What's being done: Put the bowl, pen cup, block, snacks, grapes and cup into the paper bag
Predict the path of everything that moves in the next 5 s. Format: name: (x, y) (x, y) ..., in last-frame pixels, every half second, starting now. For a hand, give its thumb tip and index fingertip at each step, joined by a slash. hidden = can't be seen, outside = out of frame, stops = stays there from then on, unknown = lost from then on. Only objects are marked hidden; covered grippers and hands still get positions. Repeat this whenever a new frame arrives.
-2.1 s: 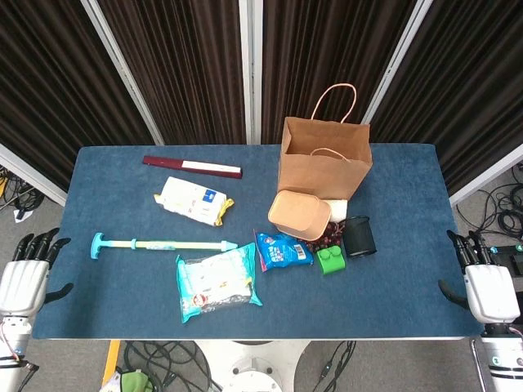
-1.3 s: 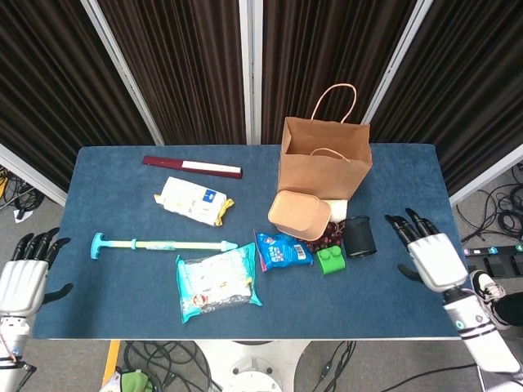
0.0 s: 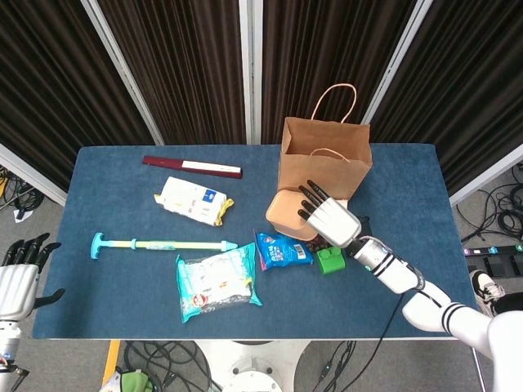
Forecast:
brown paper bowl: (296, 215) (292, 228) (354, 194) (404, 124) (387, 111) (360, 119) (337, 124) (338, 135) (333, 165) stops
right robot hand: (311, 227)/(299, 212) (306, 234)/(291, 212) (364, 183)/(354, 155) (422, 109)/(436, 52) (398, 97)/(406, 45) (371, 103)/(377, 56) (349, 112)/(356, 65) (345, 123)/(355, 56) (371, 146)/(375, 86) (378, 165)/(375, 96) (425, 249)/(418, 194)

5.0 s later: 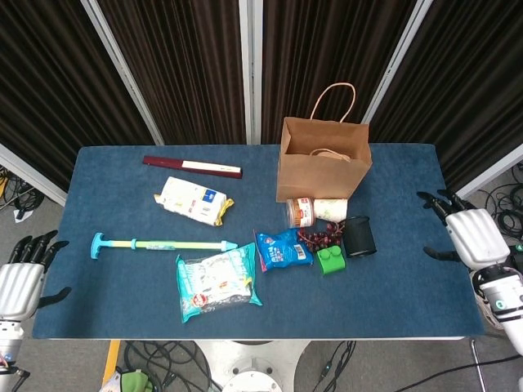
black mesh pen cup: (358, 237) (358, 237) (358, 237) (357, 239) (366, 229) (385, 187) (385, 125) (345, 128) (325, 144) hidden hidden
right robot hand: (425, 249)/(418, 194) (396, 264)/(381, 213) (376, 262)/(361, 213) (366, 258)/(356, 209) (373, 250)/(365, 197) (390, 214)/(392, 150) (384, 154)/(400, 88) (344, 152)/(353, 98) (349, 162)/(353, 99) (404, 200)/(414, 143) (389, 256)/(378, 211)

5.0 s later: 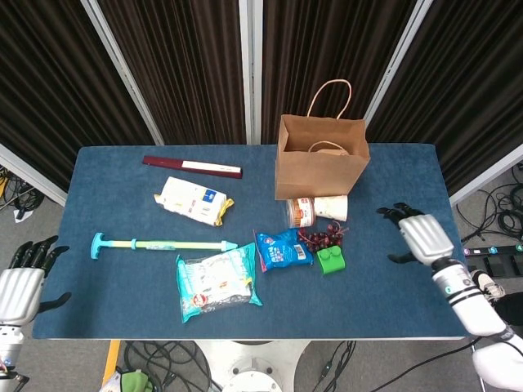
green toy block: (331, 260) (331, 260) (332, 262) (336, 272) (335, 265) (354, 216) (383, 149) (355, 138) (299, 158) hidden hidden
right robot hand: (389, 256)/(378, 211) (350, 281)/(332, 237) (345, 285)/(325, 246) (346, 289)/(325, 254) (339, 279)/(321, 249) (355, 232)/(351, 197) (379, 169)/(388, 127) (366, 148)/(368, 102) (346, 157)/(347, 97) (343, 199)/(336, 141) (321, 261)/(298, 216)

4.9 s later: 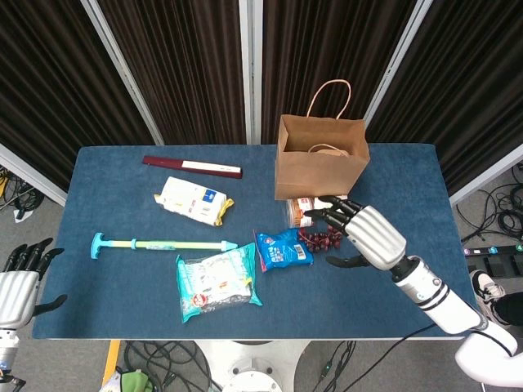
blue snack packet: (283, 250) (283, 250) (281, 251) (273, 247) (305, 171) (361, 111) (340, 118) (319, 133) (333, 141) (337, 145) (316, 145)
right robot hand: (327, 259)/(305, 213) (298, 271)/(270, 228) (283, 269)/(259, 235) (275, 260)/(257, 229) (310, 190)/(304, 150) (355, 128)/(368, 86) (336, 131)/(342, 95) (320, 149)/(325, 91) (337, 159)/(347, 96) (343, 162)/(357, 95) (332, 154)/(351, 86)

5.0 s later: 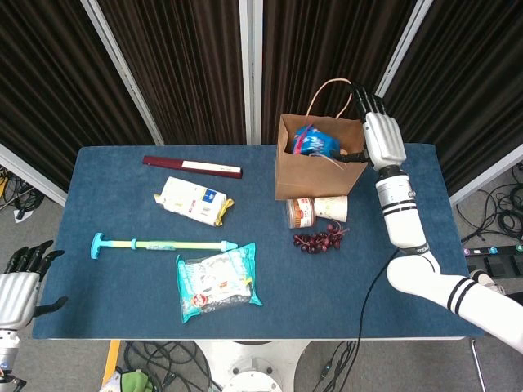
blue snack packet: (316, 145) (310, 153) stops
bunch of dark red grapes: (320, 239) (320, 239) (320, 239) (320, 239) (320, 241) (317, 245) (323, 246) (340, 214) (380, 159) (370, 134) (337, 142)
right robot hand: (332, 154)/(351, 86) (366, 172)/(389, 114) (391, 238)/(388, 216) (354, 265)/(336, 231) (337, 254)/(323, 226) (330, 254)/(319, 234) (330, 253)/(321, 235) (348, 225)/(342, 208) (381, 172)/(380, 156) (373, 141)/(371, 121) (346, 134)/(347, 103)

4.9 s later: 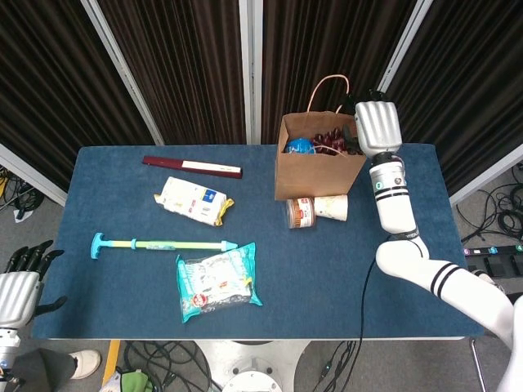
white paper cup: (331, 207) (331, 207) (331, 207) (331, 207) (331, 207) (330, 208) (326, 213) (324, 216) stops
left robot hand: (66, 297)/(63, 251) (67, 296)/(65, 250) (71, 295)/(69, 249) (74, 296)/(74, 250) (73, 299)/(72, 253) (72, 301)/(70, 255) (71, 301)/(69, 255) (72, 301)/(70, 255) (69, 304)/(66, 257) stops
right robot hand: (345, 131)/(343, 106) (348, 145)/(363, 91) (396, 198)/(399, 177) (397, 238)/(395, 208) (369, 237)/(367, 202) (347, 240)/(348, 207) (340, 260)/(334, 226) (345, 252)/(336, 211) (333, 235)/(327, 209) (326, 229)/(321, 211) (326, 228)/(322, 211)

